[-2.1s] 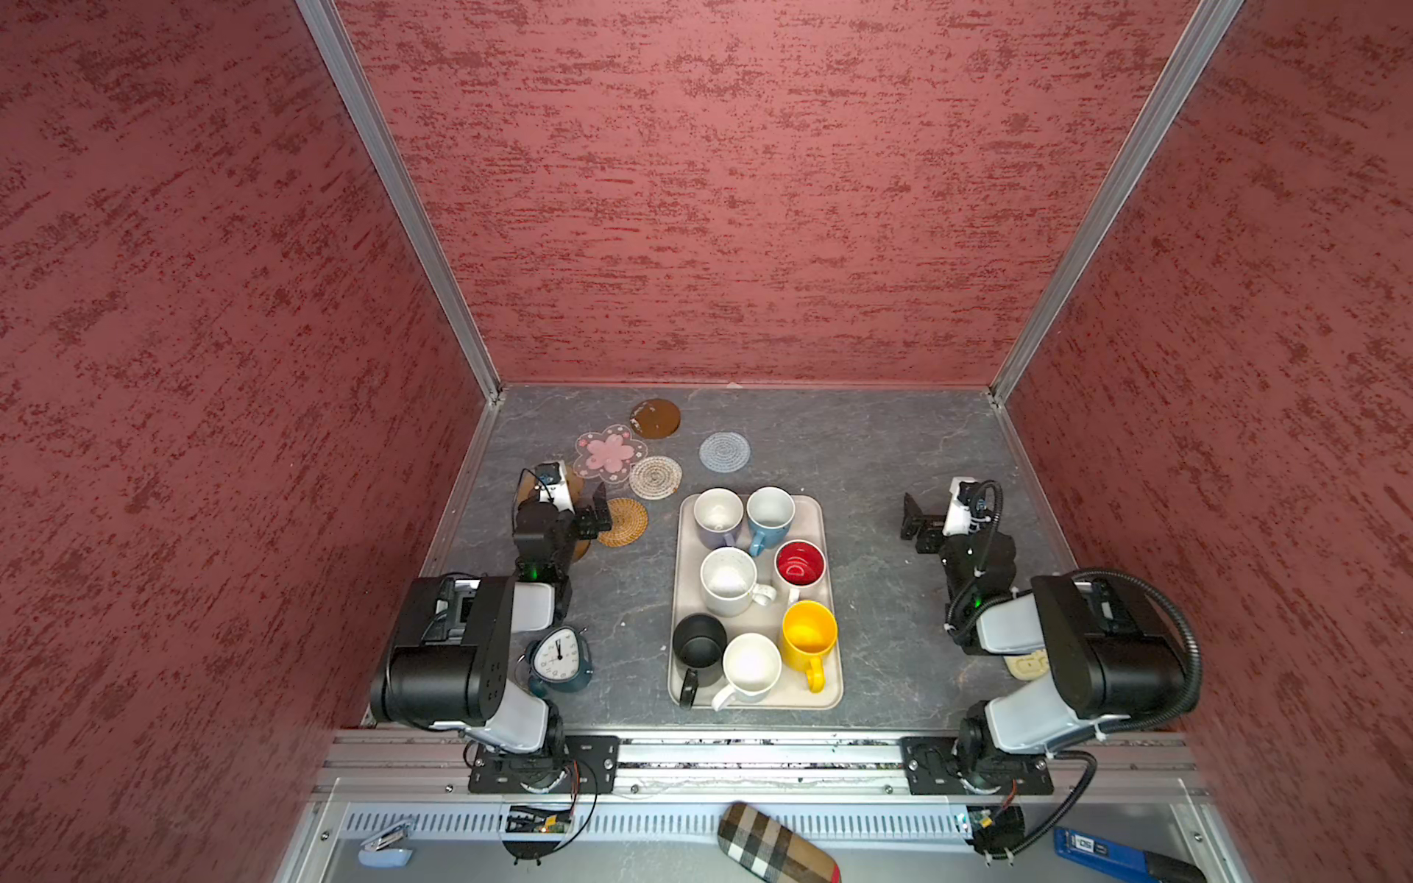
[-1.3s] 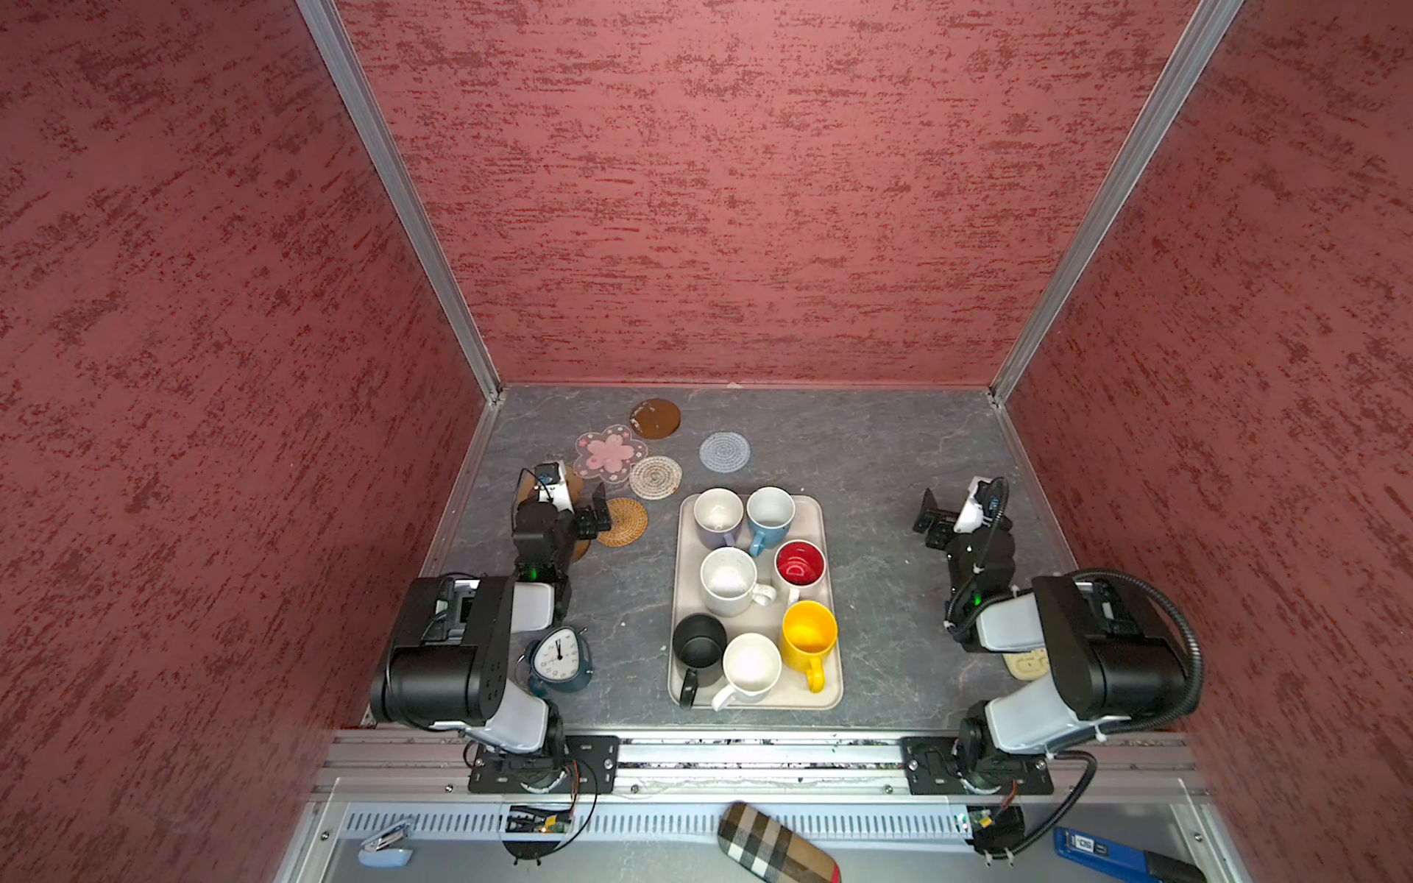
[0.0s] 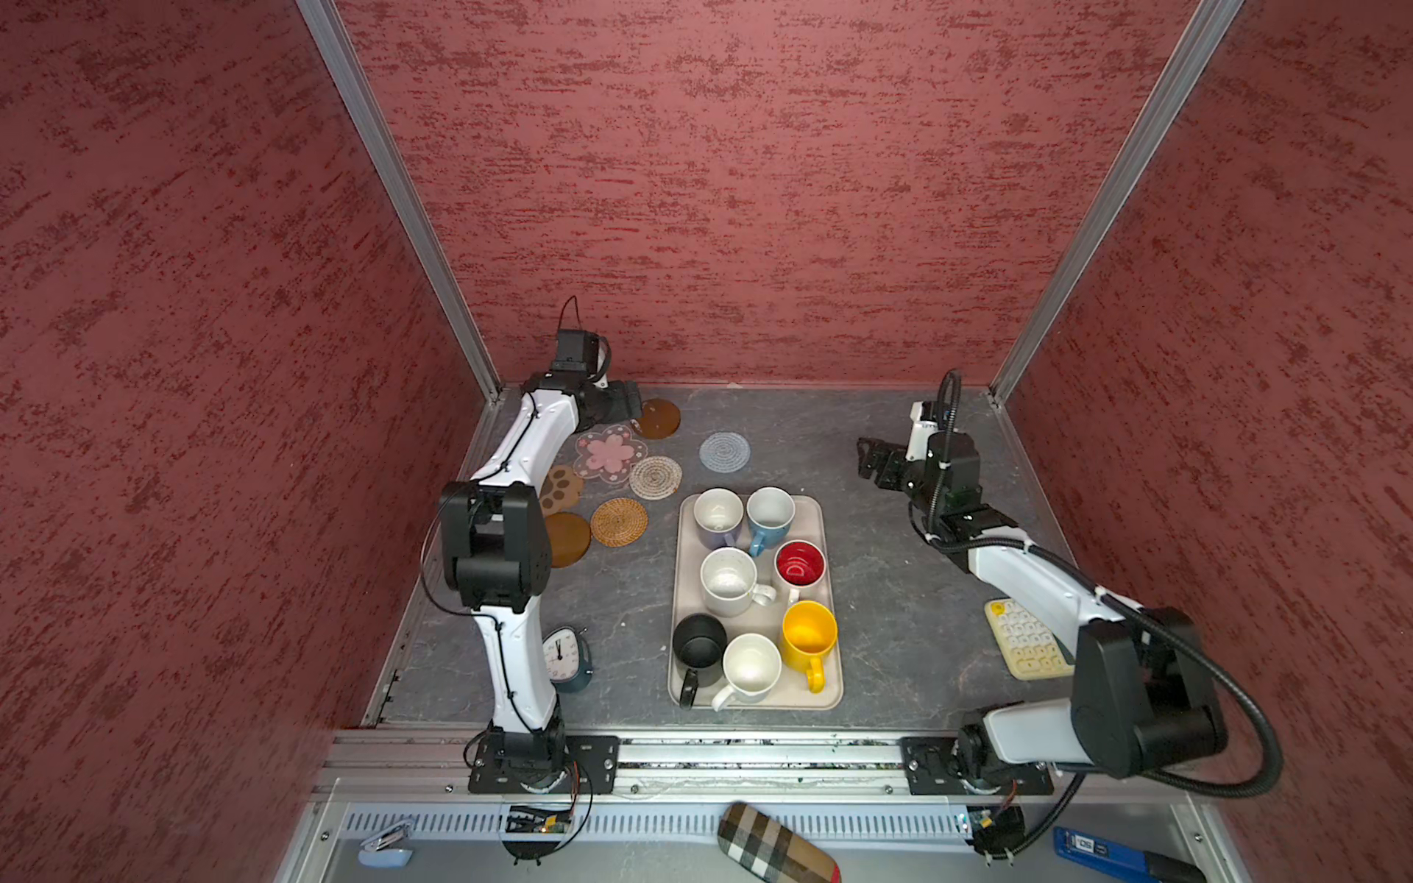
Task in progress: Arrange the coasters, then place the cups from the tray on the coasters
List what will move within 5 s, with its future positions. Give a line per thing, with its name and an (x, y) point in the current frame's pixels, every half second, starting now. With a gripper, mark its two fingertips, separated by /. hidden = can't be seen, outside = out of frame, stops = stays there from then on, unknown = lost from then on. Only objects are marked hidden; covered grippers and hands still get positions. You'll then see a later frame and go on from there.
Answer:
glossy dark brown round coaster: (656, 417) (656, 417) (657, 417) (670, 416) (696, 412) (704, 411) (704, 411) (704, 411) (704, 411) (713, 413) (746, 422)
robot's left gripper: (594, 414)/(639, 405) (624, 417)/(653, 410) (630, 419)/(658, 411) (644, 423)/(670, 415) (682, 425)/(709, 421) (661, 418)/(700, 409) (680, 398)/(714, 389) (679, 403)/(705, 386) (679, 401)/(701, 381) (693, 401)/(712, 382) (726, 410)/(745, 393)
robot's right gripper: (861, 441)/(906, 448) (843, 435)/(886, 441) (838, 431)/(880, 435) (833, 432)/(876, 436) (830, 438)/(873, 442) (829, 439)/(872, 443) (824, 443)/(867, 447) stops

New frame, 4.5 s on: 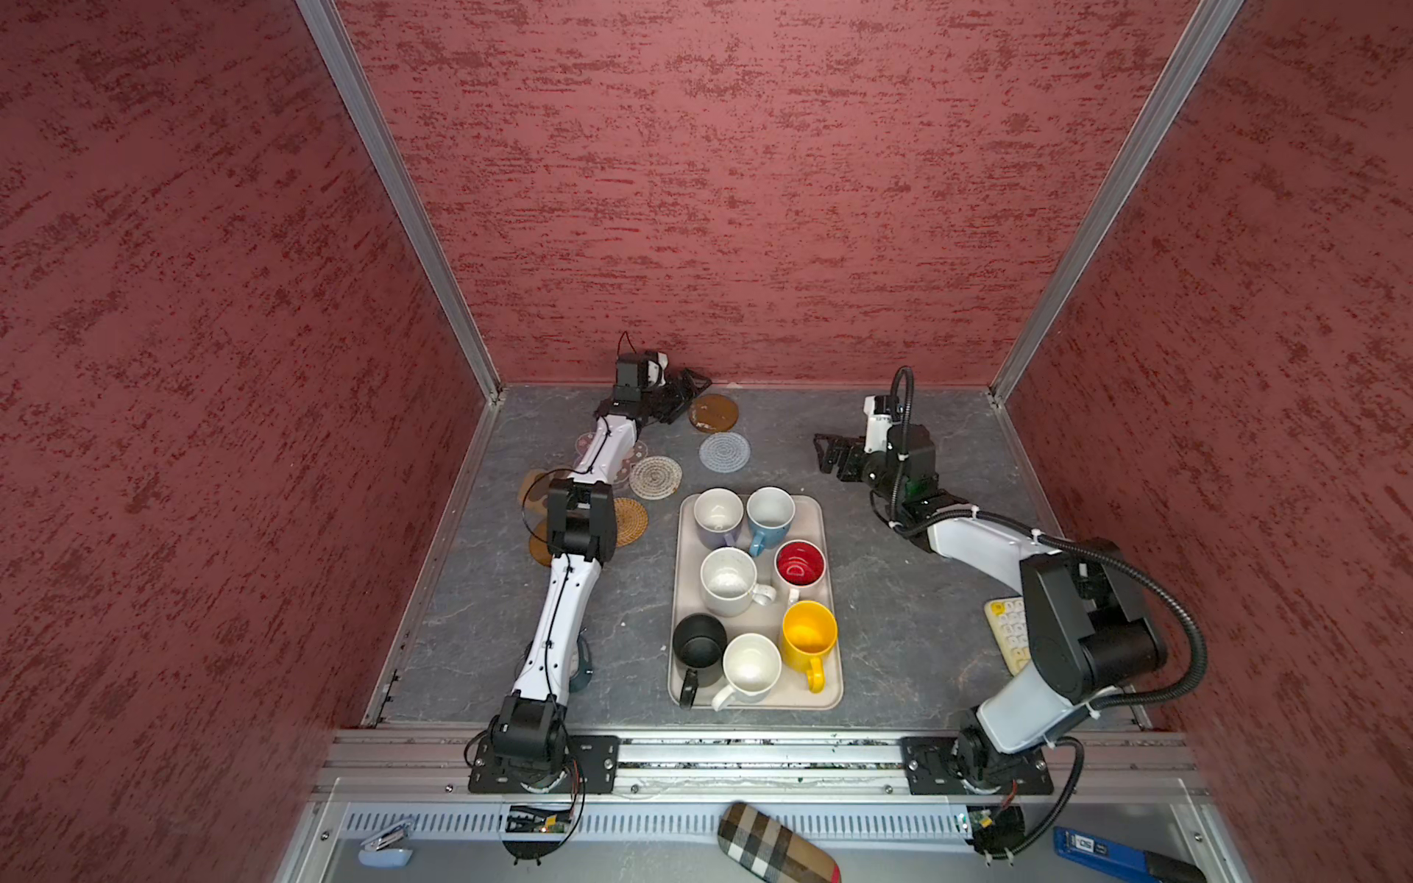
glossy dark brown round coaster: (713, 413) (746, 422) (769, 431) (773, 433) (773, 433) (773, 433) (773, 433) (773, 433) (774, 433) (787, 434) (805, 434)
robot's left gripper: (693, 401)/(712, 382) (726, 410)/(745, 393) (752, 418)/(772, 402) (701, 370)/(729, 349) (664, 428)/(708, 413) (626, 460)/(678, 451) (613, 495)/(666, 485) stops
robot's right gripper: (815, 437)/(857, 440) (813, 444)/(856, 447) (819, 439)/(864, 444) (812, 396)/(858, 402) (777, 379)/(822, 379) (740, 415)/(783, 411) (742, 428)/(784, 422) (740, 427)/(782, 420) (750, 427)/(791, 421) (771, 425)/(811, 419) (784, 426)/(826, 422)

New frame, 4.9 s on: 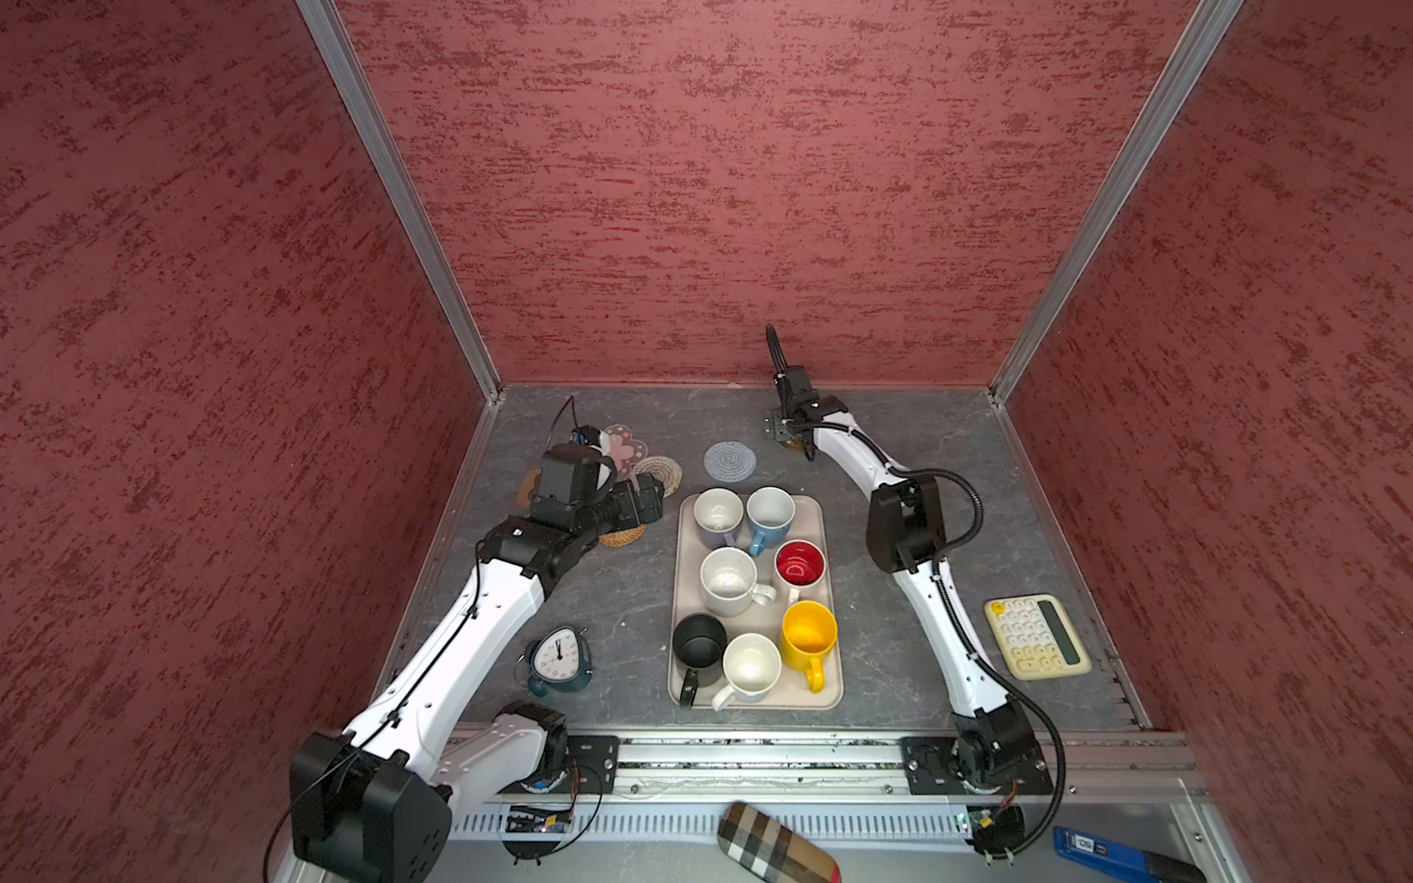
glossy dark brown round coaster: (799, 433) (830, 437) (861, 439) (861, 439) (873, 439) (888, 439) stops
cream woven round coaster: (656, 477) (656, 477) (656, 477) (656, 477) (656, 477) (656, 477) (656, 477) (656, 477) (656, 477) (665, 472) (695, 460)
robot's left gripper: (610, 499)/(662, 488) (623, 495)/(674, 484) (639, 490)/(688, 480) (647, 486)/(694, 476) (649, 490)/(695, 479) (648, 493)/(694, 481) (629, 486)/(664, 471) (645, 469)/(659, 463) (657, 471)/(660, 470) (674, 459)/(676, 458) (715, 449)/(717, 448)
robot's right gripper: (781, 425)/(822, 421) (812, 438)/(855, 435) (837, 440)/(881, 440) (832, 431)/(876, 431) (840, 440)/(885, 440) (874, 445)/(920, 448) (875, 449)/(922, 454) (862, 407)/(907, 418) (841, 412)/(884, 423) stops

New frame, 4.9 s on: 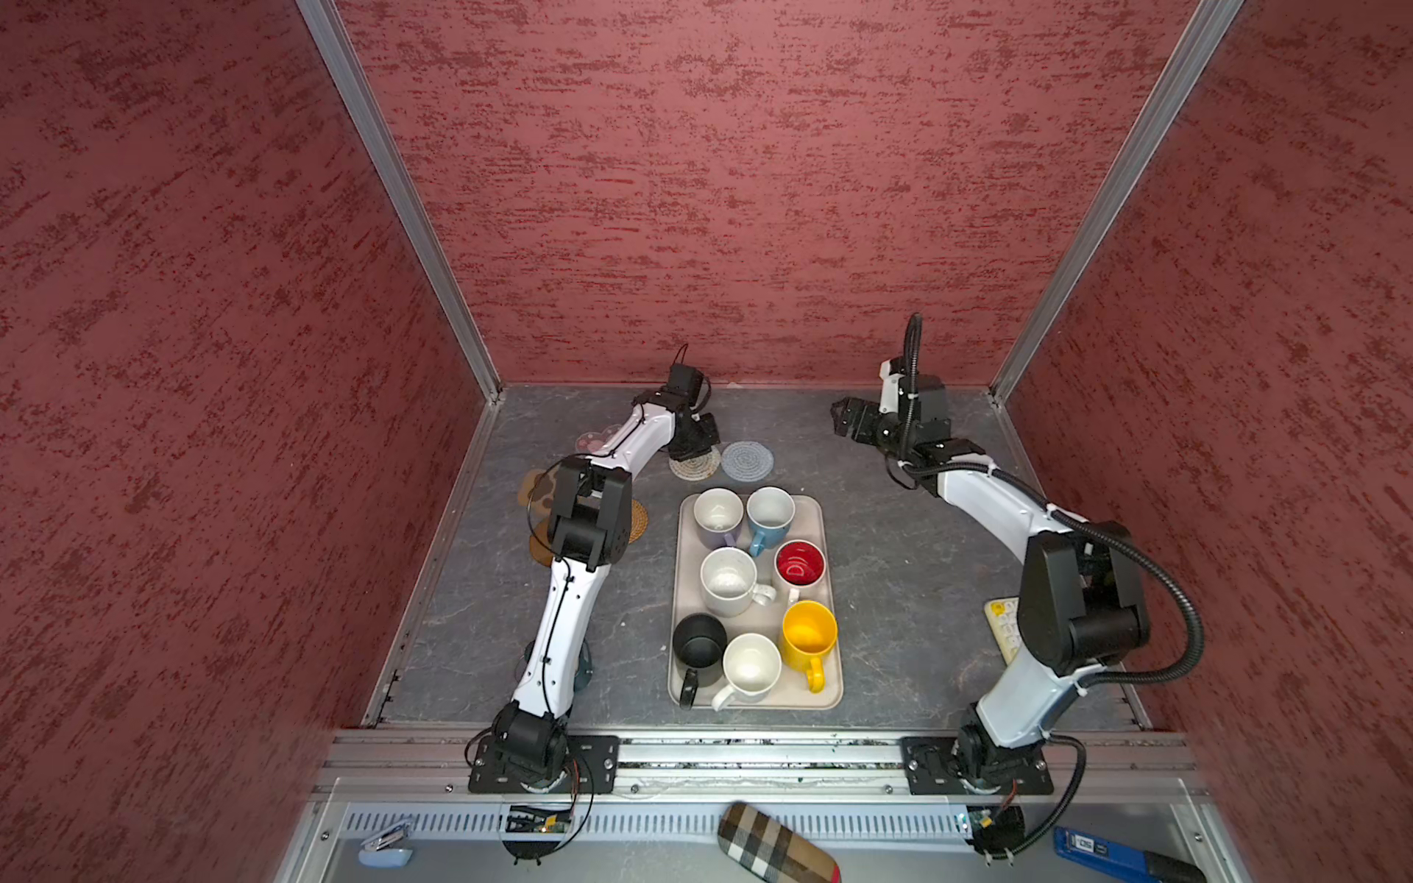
blue-gray round coaster: (746, 461) (755, 461) (757, 461) (757, 461) (757, 461) (767, 458) (783, 452) (814, 443) (832, 441) stops
robot's left gripper: (709, 450)/(711, 449) (730, 443)/(737, 441) (686, 381)/(720, 366) (633, 435)/(678, 417) (634, 453)/(680, 435) (635, 452)/(681, 434) (638, 457)/(684, 439) (639, 462)/(685, 444) (640, 467)/(685, 449) (640, 470)/(686, 452) (657, 448)/(685, 439)
robot's right gripper: (834, 407)/(878, 416) (833, 408)/(875, 417) (800, 396)/(832, 398) (762, 429)/(785, 430) (751, 448)/(770, 449) (761, 455)/(775, 455) (782, 448)/(795, 448) (822, 439)/(834, 439) (836, 438)/(848, 439) (845, 435)/(857, 437) (841, 437)/(859, 440)

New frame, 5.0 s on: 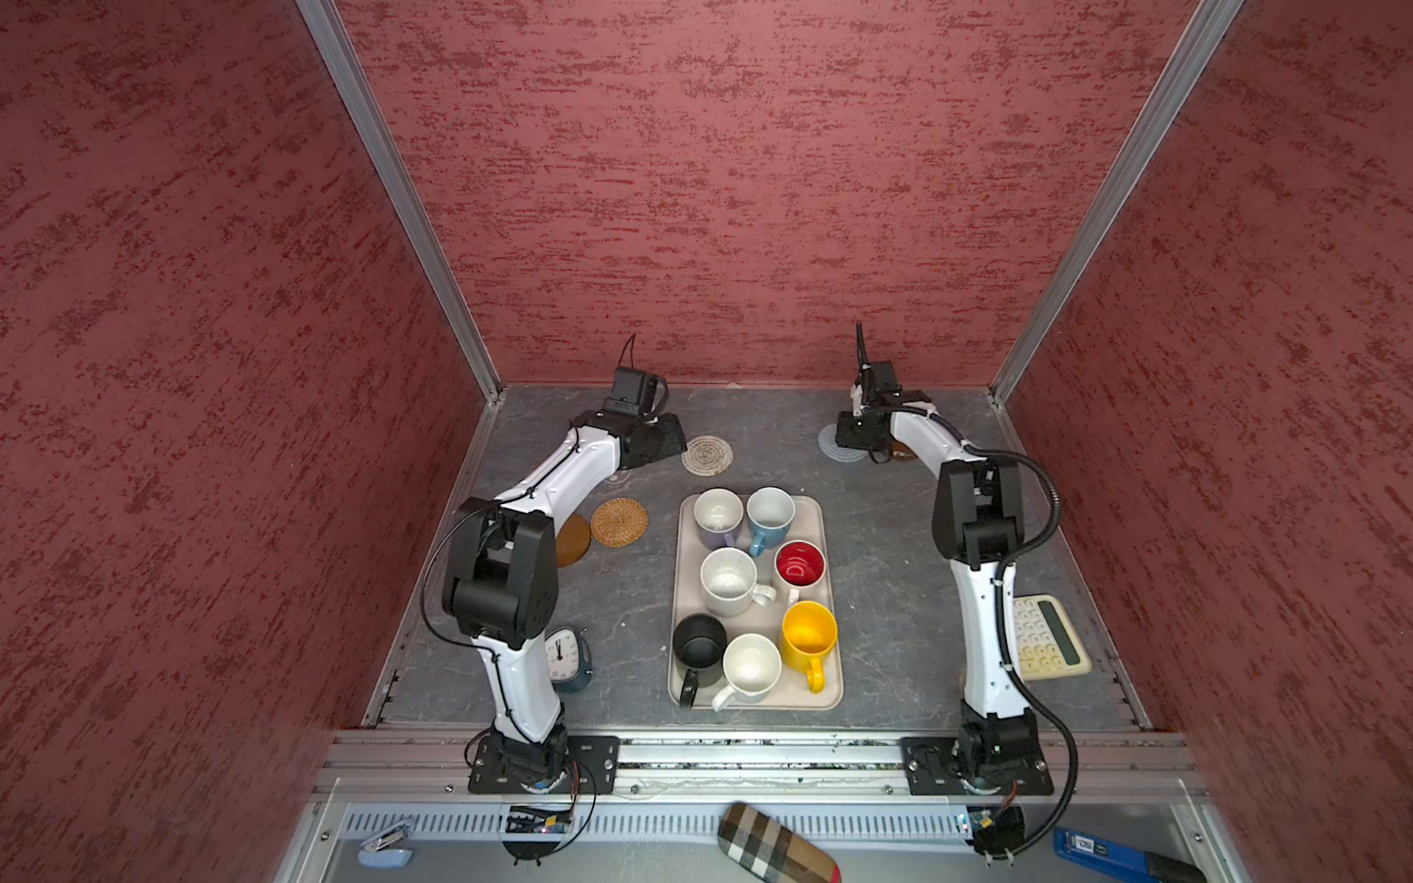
cream woven round coaster: (706, 455) (706, 455) (706, 455) (716, 453) (729, 453) (731, 453) (729, 453) (736, 447) (764, 439) (783, 439) (787, 442)
robot's left gripper: (657, 448)/(685, 439) (677, 456)/(689, 452) (674, 454)/(686, 449) (691, 453)/(702, 448) (720, 450)/(735, 444) (673, 433)/(706, 417) (649, 450)/(686, 434) (657, 463)/(695, 448) (644, 482)/(682, 467) (641, 493)/(679, 478) (638, 501)/(677, 486)
robot's right gripper: (841, 437)/(859, 440) (827, 407)/(850, 410) (764, 405)/(789, 404) (756, 410)/(781, 407) (755, 414)/(781, 412) (739, 435)/(764, 434) (718, 448)/(738, 451) (726, 441)/(748, 443) (754, 432)/(778, 433) (773, 434)/(798, 435) (774, 440)/(799, 441)

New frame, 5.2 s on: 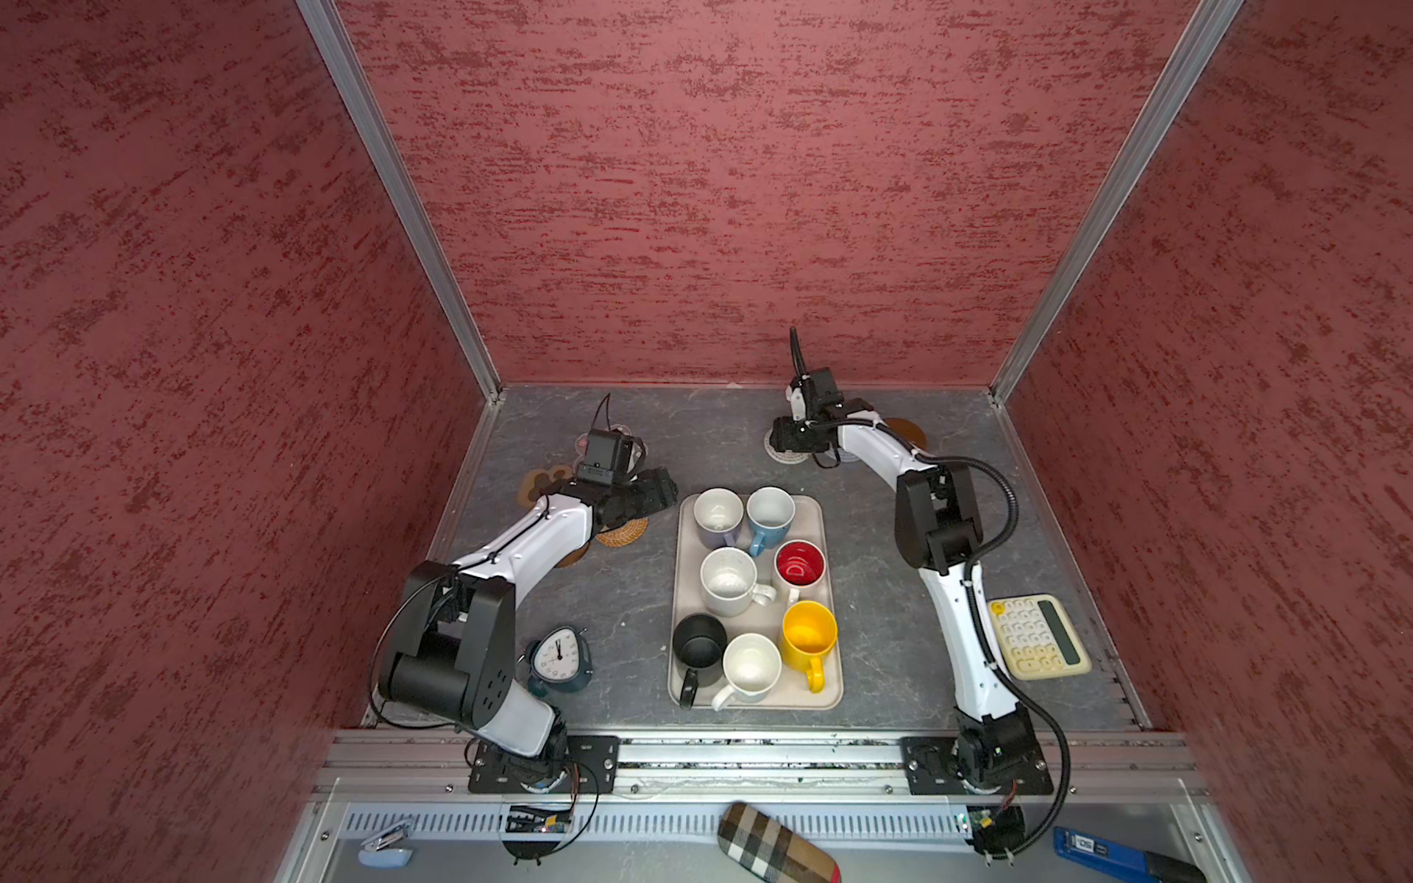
tan rattan round coaster: (620, 521) (620, 521) (620, 521) (620, 521) (626, 506) (655, 477) (687, 453) (717, 447) stops
robot's left gripper: (637, 505)/(676, 490) (612, 508)/(657, 491) (596, 514)/(629, 499) (606, 520)/(629, 509) (618, 502)/(634, 494) (652, 467)/(667, 460) (685, 444)/(699, 437) (718, 438)/(731, 430) (726, 436)/(738, 428) (721, 440)/(745, 428) (711, 418)/(742, 405)
robot's right gripper: (773, 440)/(798, 441) (766, 427)/(794, 428) (777, 416)/(807, 417) (795, 446)/(825, 447) (797, 445)/(827, 447) (797, 443)/(827, 445) (796, 443)/(826, 445) (795, 444)/(825, 446) (795, 444)/(825, 446) (794, 441)/(825, 443) (793, 427)/(824, 429)

